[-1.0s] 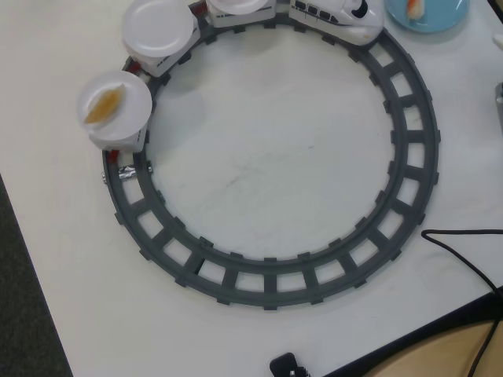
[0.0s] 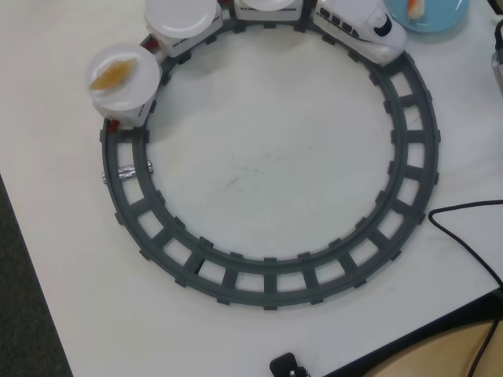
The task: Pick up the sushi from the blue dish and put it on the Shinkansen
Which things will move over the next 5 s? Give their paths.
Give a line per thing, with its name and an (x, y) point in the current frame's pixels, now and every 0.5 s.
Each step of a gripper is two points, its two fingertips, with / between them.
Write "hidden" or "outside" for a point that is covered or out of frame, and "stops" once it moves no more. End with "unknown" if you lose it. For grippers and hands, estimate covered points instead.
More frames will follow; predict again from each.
red tuna sushi: hidden hidden hidden hidden hidden hidden hidden (363, 5) (376, 14) (389, 24) (397, 39)
yellow sushi: (114, 75) (119, 62) (127, 48) (135, 35) (146, 24) (158, 13) (171, 5) (179, 0) hidden hidden hidden
white toy Shinkansen: (361, 24) (371, 31) (381, 39) (390, 49) (398, 60) (404, 73) (410, 85) (414, 99) (418, 114) (421, 130) (422, 144)

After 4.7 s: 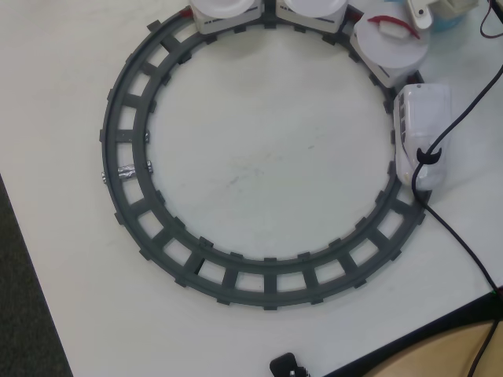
red tuna sushi: (394, 27) (400, 46) (406, 61) (412, 74) (417, 88) (421, 102) (423, 116) (424, 130) (421, 145) (418, 159) (416, 173)
orange shrimp sushi: hidden (434, 0) (435, 1) (437, 4) (432, 14) (406, 47) (403, 49) (402, 57) (410, 64) (418, 72) (427, 80)
white toy Shinkansen: (423, 136) (422, 150) (420, 164) (416, 178) (412, 191) (405, 205) (396, 218) (386, 230) (374, 240) (362, 250) (350, 260)
white robot gripper: outside outside outside outside (444, 17)/(434, 7) (419, 49)/(406, 35) (416, 51)/(403, 36) (416, 60)/(401, 42) outside outside outside

